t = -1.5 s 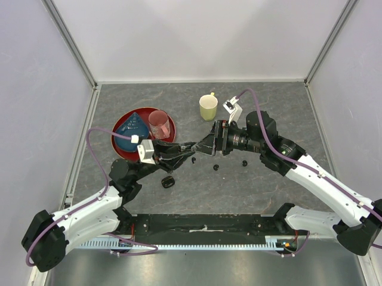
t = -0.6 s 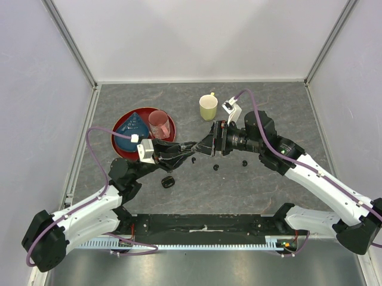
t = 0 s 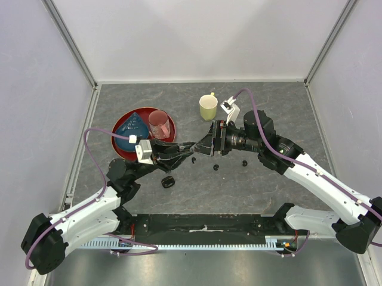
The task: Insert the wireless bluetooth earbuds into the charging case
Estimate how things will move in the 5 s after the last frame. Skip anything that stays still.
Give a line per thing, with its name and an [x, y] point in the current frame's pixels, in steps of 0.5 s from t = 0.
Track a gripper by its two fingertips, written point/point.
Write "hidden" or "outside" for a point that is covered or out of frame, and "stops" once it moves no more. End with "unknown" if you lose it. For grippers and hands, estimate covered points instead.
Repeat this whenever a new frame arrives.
black charging case: [187, 148] [188, 149] [190, 150] [187, 151] [183, 152] [178, 153] [180, 155] stops
robot's left gripper: [191, 146]/[193, 151] [191, 146]/[193, 151] [193, 151]/[195, 156] [191, 152]/[193, 157] [184, 151]/[186, 156] [181, 153]/[183, 159] [183, 155]/[185, 161] stops
robot's right gripper: [192, 147]/[203, 145] [191, 148]/[202, 146] [192, 142]/[203, 140] [193, 137]/[204, 135] [222, 124]/[237, 127] [244, 150]/[255, 154] [251, 161]/[259, 165] [248, 162]/[253, 165] [247, 161]/[252, 165] [247, 162]/[251, 165] [246, 162]/[249, 164]

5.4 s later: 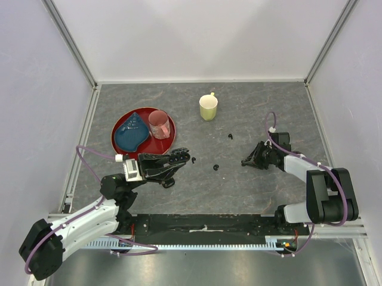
black charging case: [180, 156] [180, 156] [180, 156] [183, 156] [185, 157] [187, 158] [190, 159] [191, 160] [190, 159] [188, 159] [185, 157]
black earbud: [244, 163] [242, 162] [241, 157] [226, 126] [213, 142] [202, 155] [196, 158] [195, 160] [195, 159] [193, 159] hidden
robot's left gripper: [183, 156]/[185, 162] [183, 155]/[185, 161] [183, 156]/[185, 161] [187, 156]/[188, 161] [187, 157]/[189, 163] [191, 159]/[192, 164] [195, 160]/[196, 165] [196, 161]/[196, 167] [195, 161]/[196, 167] [193, 159]/[194, 165] [188, 156]/[189, 162]
robot's right gripper: [244, 162]/[247, 163] [244, 162]/[244, 162] [242, 158]/[242, 158] [229, 125]/[229, 125] [216, 140]/[216, 140] [205, 153]/[205, 153] [199, 157]/[199, 157] [198, 160]/[198, 160] [197, 161]/[197, 161] [198, 161]/[198, 154] [203, 157]/[206, 139]

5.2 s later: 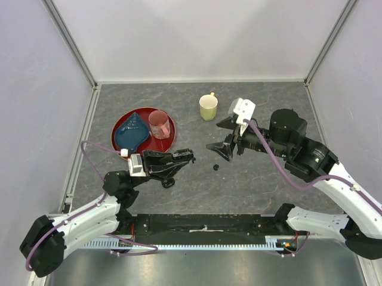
black charging case: [183, 155] [180, 153] [176, 151] [174, 151] [172, 152] [171, 153] stops
robot's left gripper: [187, 155]/[188, 160] [182, 151]/[184, 156] [179, 150]/[181, 155] [179, 150]/[181, 155] [173, 153]/[175, 159] stops
robot's right gripper: [207, 144]/[216, 124] [224, 120]/[240, 109] [235, 118]/[252, 121] [243, 131]/[261, 132] [234, 139]/[250, 140] [223, 156]/[236, 157] [216, 161]/[229, 161] [214, 159]/[224, 158] [207, 163]/[216, 162] stops

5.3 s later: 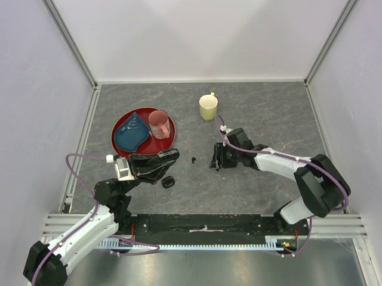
black earbud: [217, 167] [220, 168] [222, 169] [222, 169] [222, 169] [221, 169] [220, 165] [223, 160] [228, 163] [229, 169] [224, 170]
robot's right gripper: [211, 167]/[219, 166] [218, 171]/[226, 170] [226, 165]/[232, 165] [226, 170]/[231, 170] [224, 170]/[227, 170] [222, 169]/[224, 170] [221, 169]/[221, 169] [219, 154]/[219, 154] [233, 165]/[233, 165] [228, 169]/[230, 169] [222, 169]/[228, 169]

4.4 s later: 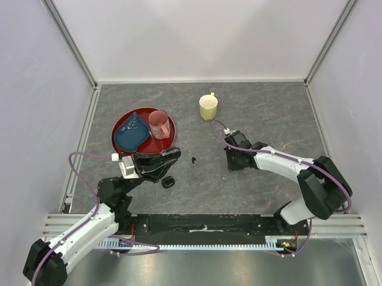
black charging case: [171, 153] [171, 153] [171, 153] [173, 154] [175, 154] [177, 155] stops
robot's left gripper: [174, 153]/[177, 157] [174, 153]/[177, 157] [174, 153]/[176, 157] [175, 153]/[177, 158] [178, 153]/[181, 158] [181, 155]/[183, 161] [183, 158]/[184, 164] [182, 159]/[184, 164] [181, 158]/[182, 164] stops
robot's right gripper: [229, 169]/[230, 169] [222, 170]/[228, 169] [217, 158]/[224, 157] [199, 143]/[205, 138] [186, 156]/[191, 149] [182, 157]/[188, 149] [181, 154]/[188, 147] [181, 153]/[189, 145] [188, 143]/[198, 136] [222, 157]/[229, 156] [218, 173]/[224, 172]

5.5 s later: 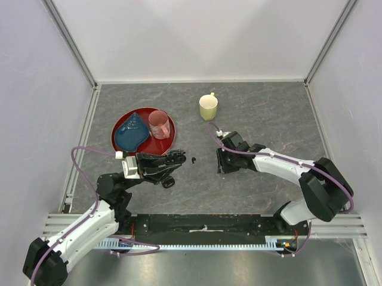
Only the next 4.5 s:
black charging case: [176, 157] [176, 157] [176, 157] [176, 157] [176, 157] [175, 157] [175, 155] [175, 149] [174, 142] [173, 138]
black earbud: [182, 159] [182, 159] [182, 159] [182, 158] [181, 158] [181, 158] [181, 156] [181, 149] [179, 142] [177, 137]
black earbud: [224, 170] [224, 170] [224, 170] [225, 169] hidden hidden [221, 151] [207, 131] [191, 131] [182, 135]
robot's left gripper: [179, 157]/[181, 162] [179, 158]/[181, 163] [179, 157]/[181, 163] [179, 157]/[181, 162] [179, 157]/[180, 162] [179, 157]/[180, 162] [178, 155]/[180, 160] [178, 150]/[181, 154] [176, 141]/[179, 146] [174, 136]/[177, 140]
robot's right gripper: [219, 172]/[224, 170] [218, 171]/[223, 170] [221, 170]/[224, 169] [224, 168]/[227, 167] [228, 166]/[229, 166] [231, 167]/[232, 167] [225, 157]/[225, 157] [209, 126]/[209, 126] [191, 133]/[191, 133] [186, 136]/[186, 136]

